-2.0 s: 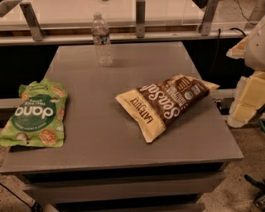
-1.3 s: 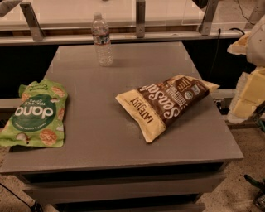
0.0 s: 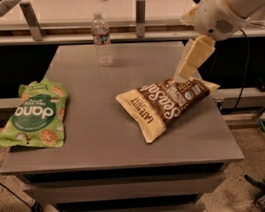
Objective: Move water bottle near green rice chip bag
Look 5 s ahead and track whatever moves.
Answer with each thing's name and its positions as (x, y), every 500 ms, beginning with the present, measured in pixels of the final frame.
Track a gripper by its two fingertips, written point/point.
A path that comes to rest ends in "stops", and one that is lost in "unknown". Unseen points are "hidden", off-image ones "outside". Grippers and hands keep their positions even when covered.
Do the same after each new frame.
robot gripper with yellow fingers: (177, 79)/(181, 20) (152, 83)/(155, 28) (143, 83)/(146, 29) (131, 75)/(139, 25) (119, 66)/(132, 22) (108, 58)/(125, 21) (100, 53)/(117, 23) (93, 49)/(108, 23) (90, 50)/(105, 23) (88, 51)/(101, 26) (89, 48)/(97, 31)

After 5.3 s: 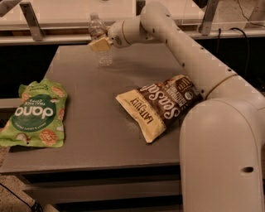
clear plastic water bottle: (101, 41) (96, 40) (87, 41) (78, 43) (66, 48) (62, 52) (60, 54) (59, 55) (57, 55) stops
robot gripper with yellow fingers: (89, 46)/(95, 34) (85, 45)/(91, 34) (76, 46)/(82, 34) (68, 49)/(75, 36) (56, 54)/(63, 41) (52, 59)/(59, 44) (50, 60)/(57, 46) (48, 61)/(55, 45) (46, 65)/(54, 44) (46, 71)/(56, 39) (48, 73)/(57, 36)

